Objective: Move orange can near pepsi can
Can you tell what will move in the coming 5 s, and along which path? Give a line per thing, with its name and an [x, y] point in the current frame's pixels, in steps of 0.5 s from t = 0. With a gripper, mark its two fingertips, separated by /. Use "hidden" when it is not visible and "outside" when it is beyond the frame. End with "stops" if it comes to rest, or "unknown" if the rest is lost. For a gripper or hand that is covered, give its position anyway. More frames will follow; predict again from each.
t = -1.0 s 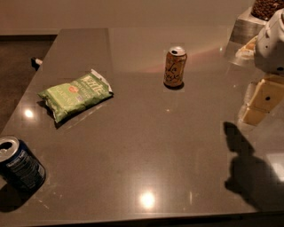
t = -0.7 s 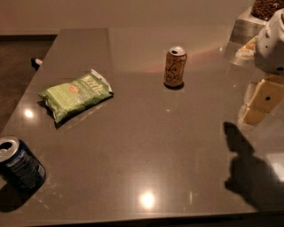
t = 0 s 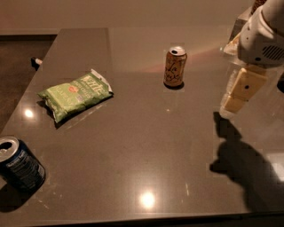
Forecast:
orange soda can: [175, 67] [175, 67] [175, 67] [175, 67] [175, 67] [175, 67] [175, 67] [174, 68] [170, 69] [159, 66] [147, 70]
robot gripper: [225, 116]/[234, 76] [207, 100]/[219, 65] [193, 82]/[209, 54] [182, 77]/[199, 51] [173, 75]/[191, 49] [166, 74]/[183, 49] [167, 73]/[182, 50] [168, 71]/[180, 53] [165, 69]/[175, 58] [154, 67]/[164, 55] [142, 72]/[152, 59]

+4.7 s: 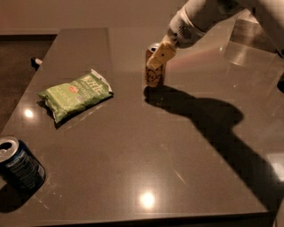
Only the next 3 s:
orange soda can: [155, 65] [143, 73] [131, 80] [120, 85] [110, 88] [108, 89] [106, 90]
robot gripper: [150, 66]/[160, 54] [138, 75]/[149, 61] [126, 82]/[137, 68] [115, 88]/[125, 73] [106, 92]/[115, 76] [104, 93]/[113, 78] [102, 95]/[111, 79]

